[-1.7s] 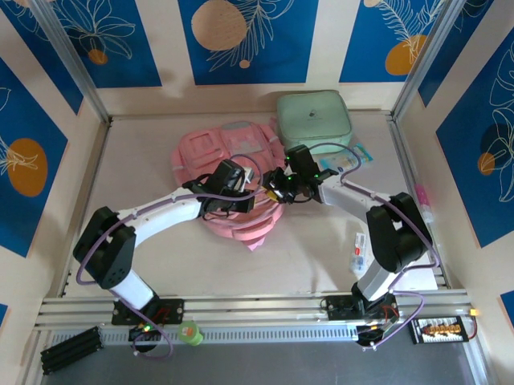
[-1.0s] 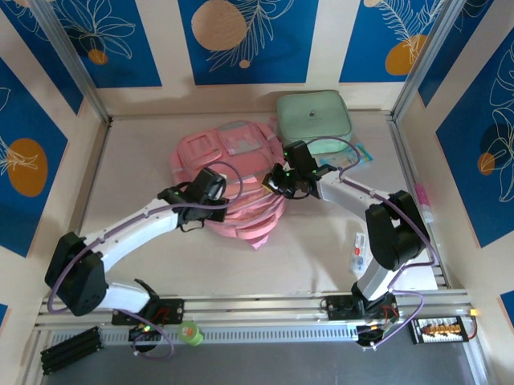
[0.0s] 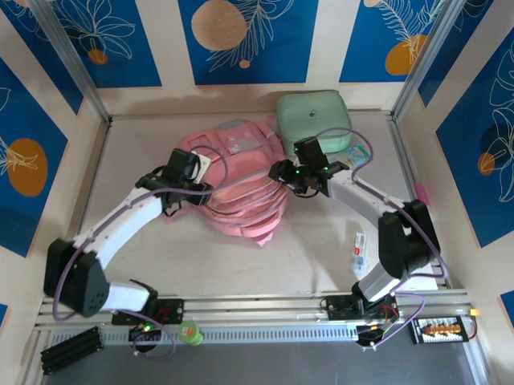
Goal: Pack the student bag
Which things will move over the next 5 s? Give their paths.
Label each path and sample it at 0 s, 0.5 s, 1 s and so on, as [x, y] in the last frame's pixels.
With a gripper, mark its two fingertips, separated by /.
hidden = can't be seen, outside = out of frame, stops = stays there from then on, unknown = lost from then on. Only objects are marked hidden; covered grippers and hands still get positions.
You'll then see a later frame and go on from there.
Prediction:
small clear stationery case: [359, 253] [359, 253] [356, 252] [349, 252] [342, 251] [337, 246] [328, 231] [322, 220] [322, 217] [321, 216] [317, 210]
robot's left gripper: [188, 183]/[205, 191] [157, 175]/[188, 176] [160, 177]/[191, 178] [160, 177]/[191, 178] [160, 177]/[191, 178] [163, 178]/[193, 180] [212, 183]/[234, 198] [236, 183]/[246, 195] [241, 188]/[250, 199] [243, 191]/[245, 195] [247, 178]/[247, 178]
robot's right gripper: [273, 175]/[285, 182] [335, 192]/[357, 207] [352, 227]/[371, 249] [336, 240]/[354, 255] [330, 245]/[351, 262] [331, 249]/[341, 256] [321, 227]/[329, 234] [316, 217]/[324, 224] [315, 214]/[323, 222] [315, 214]/[322, 221] [309, 208]/[316, 216]

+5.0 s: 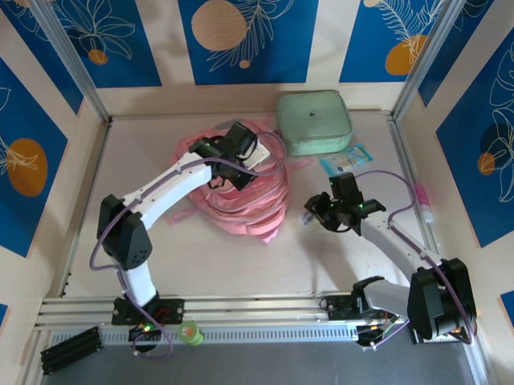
pink backpack: [236, 177] [241, 180] [244, 184] [244, 184] [245, 184] [245, 184] [246, 184] [246, 184] [246, 184] [241, 184] [234, 182]
small clear stationery case: [317, 210] [295, 191] [283, 176] [271, 181] hidden hidden hidden hidden hidden hidden hidden
robot's left gripper: [247, 177]/[247, 178] [255, 163]/[255, 164] [254, 165]/[255, 165] [256, 163]/[256, 164] [252, 160]/[253, 161] [256, 166]/[259, 168] [230, 175]/[251, 181] [207, 193]/[221, 187] [218, 191]/[221, 189] [218, 185]/[219, 184] [209, 184]/[210, 183]
robot's right gripper: [309, 208]/[316, 215] [278, 179]/[284, 184] [275, 174]/[281, 180] [264, 177]/[270, 183] [252, 167]/[260, 179] [277, 168]/[285, 176] [292, 177]/[307, 189] [276, 179]/[297, 190] [271, 181]/[292, 191] [242, 188]/[263, 190] [221, 201]/[237, 200]

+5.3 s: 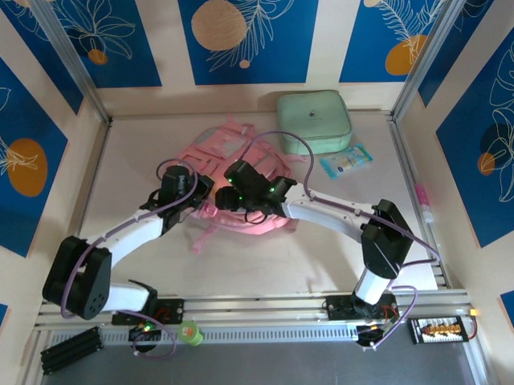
pink backpack: [234, 178] [236, 176] [237, 173] [238, 172] [240, 173] [243, 174] [242, 174] [241, 174] [238, 175] [225, 177] [219, 178]
robot's left gripper: [213, 183]/[213, 182] [221, 176]/[221, 176] [225, 176]/[226, 176] [226, 176]/[226, 175] [226, 176]/[226, 175] [227, 179]/[227, 178] [225, 179]/[225, 179] [225, 180]/[225, 179] [219, 182]/[220, 182] [187, 187]/[195, 176] [185, 199]/[190, 190]
robot's right gripper: [222, 199]/[236, 199] [234, 197]/[244, 197] [230, 190]/[239, 192] [233, 188]/[242, 191] [240, 189]/[241, 189] [263, 197]/[264, 197] [259, 196]/[267, 196] [259, 200]/[265, 199] [267, 195]/[268, 195] [246, 195]/[246, 195] [210, 202]/[210, 202]

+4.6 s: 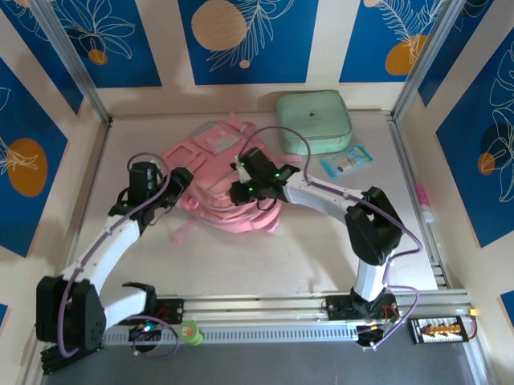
pink backpack: [222, 177] [218, 178] [213, 179] [215, 179] [214, 178] [215, 177] [217, 177] [220, 181] [229, 185] [239, 190] [239, 190]
robot's left gripper: [181, 189]/[190, 176] [188, 197]/[191, 190] [191, 194]/[192, 193] [191, 193]/[192, 192] [171, 179]/[176, 173] [178, 183]/[181, 178] [182, 183]/[183, 182] [185, 185]/[185, 184] [171, 184]/[185, 173] [132, 175]/[158, 163] [121, 202]/[150, 191]
robot's right gripper: [234, 197]/[234, 196] [210, 203]/[210, 203] [217, 203]/[217, 203] [253, 184]/[254, 184] [227, 201]/[227, 201] [206, 203]/[206, 203] [226, 199]/[226, 199] [236, 188]/[236, 188] [278, 183]/[279, 182] [313, 152]/[342, 156] [349, 180]/[376, 192]

